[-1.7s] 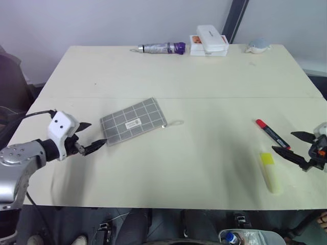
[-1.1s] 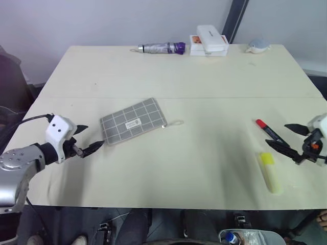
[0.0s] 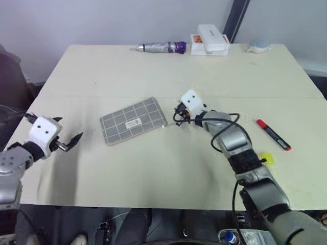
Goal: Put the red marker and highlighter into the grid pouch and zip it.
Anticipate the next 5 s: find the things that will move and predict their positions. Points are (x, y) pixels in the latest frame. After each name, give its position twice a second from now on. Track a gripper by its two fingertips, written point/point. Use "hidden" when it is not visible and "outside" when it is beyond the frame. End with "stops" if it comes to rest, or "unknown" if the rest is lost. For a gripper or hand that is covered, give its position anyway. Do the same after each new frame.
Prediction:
gray grid pouch: (133, 121) (130, 121) (130, 121) (126, 124) (125, 123) (124, 122) (138, 118) (166, 113) (176, 113) (177, 111) (183, 110)
red-capped black marker: (273, 135) (268, 131) (268, 131) (262, 128) (263, 128) (263, 129) hidden hidden hidden (269, 131) (271, 132)
yellow highlighter: (271, 173) (267, 169) (266, 169) (262, 166) (262, 166) (263, 167) hidden (268, 169) (267, 169) hidden hidden
left gripper: (63, 118)/(83, 132) (94, 116)/(101, 138) (102, 117)/(106, 140) (95, 127)/(102, 149) (102, 129)/(105, 145) (110, 132)/(109, 141) (125, 126)/(125, 130) (150, 121)/(153, 124) (159, 120)/(162, 123) (161, 117)/(164, 120) (165, 116)/(166, 119)
right gripper: (176, 124)/(179, 107) (165, 121)/(168, 108) (159, 123)/(160, 108) (157, 123)/(158, 110) (157, 124)/(158, 110) (157, 125)/(158, 109) (181, 112)/(186, 103) (197, 115)/(212, 102) (198, 109)/(207, 104) (186, 113)/(190, 110) (159, 128)/(162, 125)

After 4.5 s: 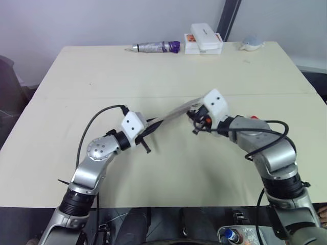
gray grid pouch: (177, 111) (183, 110) (183, 103) (191, 109) (192, 108) (191, 106) (193, 110) (196, 120) (196, 115) (196, 112) (199, 114)
red-capped black marker: (269, 131) (271, 132) hidden (273, 134) (271, 129) (245, 113) (232, 113) hidden hidden hidden hidden
yellow highlighter: hidden hidden (272, 173) (272, 172) (271, 172) (273, 173) (273, 174) (273, 174) (274, 174) (273, 172) (260, 158)
left gripper: (161, 117)/(164, 120) (165, 116)/(166, 119) (165, 111)/(167, 114) (172, 117)/(173, 120) (172, 116)/(174, 119) (171, 114)/(173, 118) (173, 115)/(174, 119) (180, 125)/(180, 129) (179, 121)/(179, 125) (179, 119)/(180, 122) (182, 121)/(182, 124)
right gripper: (186, 113)/(190, 110) (159, 128)/(162, 125) (174, 136)/(184, 113) (251, 137)/(267, 121) (271, 138)/(279, 133) (250, 121)/(254, 117) (241, 120)/(243, 115) (211, 126)/(213, 123) (239, 151)/(254, 137) (263, 179)/(281, 169) (262, 169)/(268, 164)

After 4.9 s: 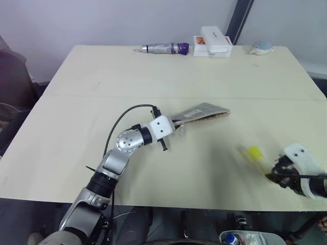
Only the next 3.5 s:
gray grid pouch: (199, 114) (201, 115) (201, 113) (199, 106) (197, 98) (200, 102) (200, 112) (200, 122)
yellow highlighter: (264, 164) (243, 136) (233, 127) hidden hidden hidden hidden hidden
left gripper: (181, 120)/(182, 124) (183, 122)/(183, 125) (184, 120)/(184, 123) (183, 112)/(184, 116) (182, 104)/(184, 108) (179, 106)/(182, 111) (167, 114)/(173, 124) (155, 123)/(164, 137)
right gripper: (266, 176)/(272, 170) (247, 145)/(252, 139) (230, 133)/(237, 125) (212, 130)/(222, 117) (194, 126)/(208, 109) (192, 122)/(208, 106) (213, 122)/(229, 107) (234, 122)/(249, 108)

